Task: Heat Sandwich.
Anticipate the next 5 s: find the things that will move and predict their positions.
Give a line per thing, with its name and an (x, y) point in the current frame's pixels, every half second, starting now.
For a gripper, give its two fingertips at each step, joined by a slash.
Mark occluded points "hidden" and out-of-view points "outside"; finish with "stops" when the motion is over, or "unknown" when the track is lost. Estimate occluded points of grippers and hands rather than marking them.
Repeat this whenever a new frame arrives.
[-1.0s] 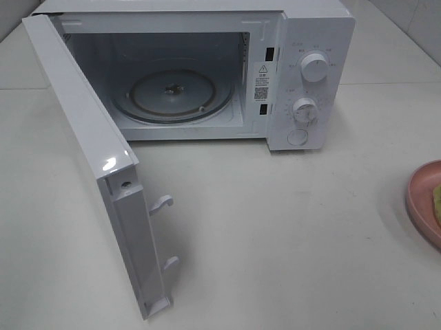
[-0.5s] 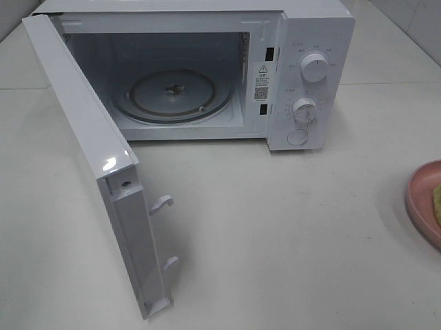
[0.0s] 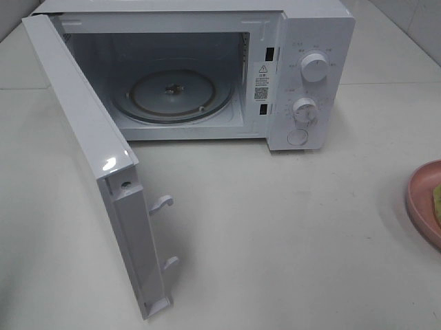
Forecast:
white microwave door: (92, 155) (92, 155) (92, 155) (92, 155) (92, 155) (138, 131) (161, 107) (165, 93) (165, 91) (165, 89) (165, 87)
black robot gripper: outside outside outside outside (65, 169)/(54, 124) (121, 159)/(108, 118) (181, 129)/(163, 93) (232, 107)/(205, 76) (251, 106)/(224, 78) (270, 105)/(243, 79) (285, 104)/(257, 80)

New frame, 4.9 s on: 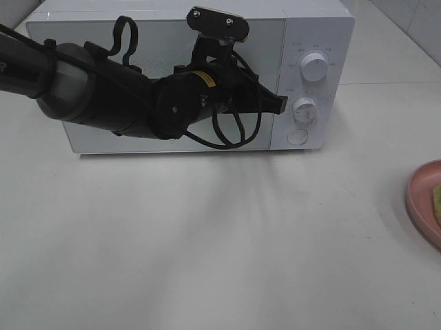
black robot gripper: (286, 104)/(258, 80) (283, 104)/(255, 81) (275, 107)/(247, 85) (267, 125)/(251, 107) (243, 171)/(249, 159) (149, 180)/(156, 167) outside outside outside outside outside

